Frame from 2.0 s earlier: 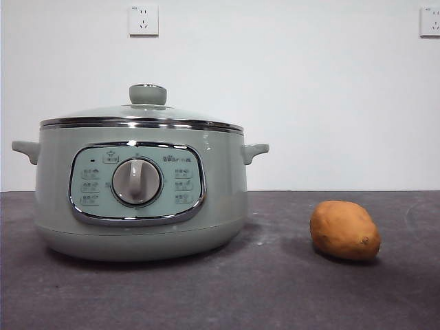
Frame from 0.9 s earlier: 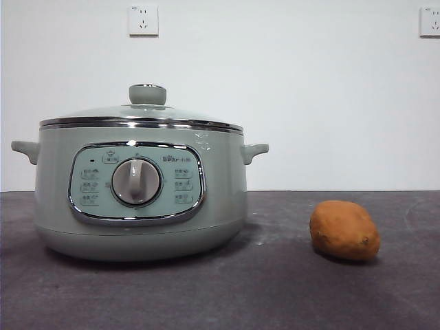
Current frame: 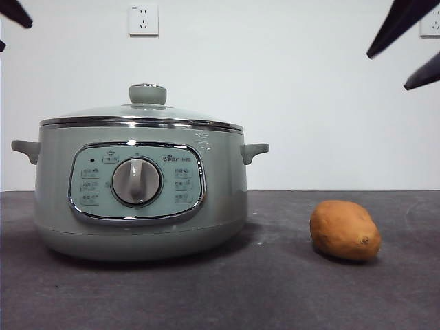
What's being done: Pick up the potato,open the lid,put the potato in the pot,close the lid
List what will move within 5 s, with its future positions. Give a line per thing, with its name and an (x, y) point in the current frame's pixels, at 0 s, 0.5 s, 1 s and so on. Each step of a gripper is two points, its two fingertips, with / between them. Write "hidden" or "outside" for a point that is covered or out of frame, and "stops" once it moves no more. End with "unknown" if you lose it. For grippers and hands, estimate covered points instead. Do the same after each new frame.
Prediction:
orange-brown potato: (345, 230) (345, 230) (352, 228) (397, 143) (423, 102) (427, 95) (422, 91) (341, 40) (193, 59) hidden hidden
left gripper: (3, 48)/(30, 25) (18, 37)/(51, 2) (21, 36)/(54, 1) (42, 31)/(74, 0) (101, 52)/(135, 31) (135, 96)/(173, 86) (132, 101)/(170, 98) outside outside outside outside
right gripper: (369, 56)/(406, 87) (313, 131)/(389, 148) (314, 241)/(384, 238) (353, 158)/(426, 161) (377, 119)/(439, 123) (382, 114)/(439, 117) (377, 110)/(438, 113) (299, 49)/(376, 53) (159, 74)/(214, 80) (118, 166)/(172, 174) (129, 151)/(178, 157)

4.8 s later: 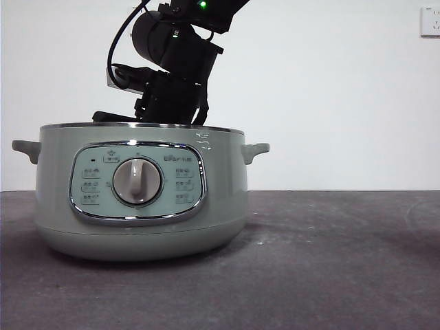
glass pot lid with knob: hidden hidden hidden (134, 61) (142, 103) (147, 110) (142, 111) stops
left gripper: outside outside outside (130, 33)/(169, 38) (135, 87)/(172, 86) (139, 102)/(177, 97) (132, 103)/(171, 102) outside outside (64, 21)/(68, 16) (52, 25)/(58, 20)
right gripper: (120, 179)/(173, 184) (140, 119)/(184, 125) outside outside outside outside outside outside outside (359, 54)/(364, 60) (359, 56)/(364, 62)

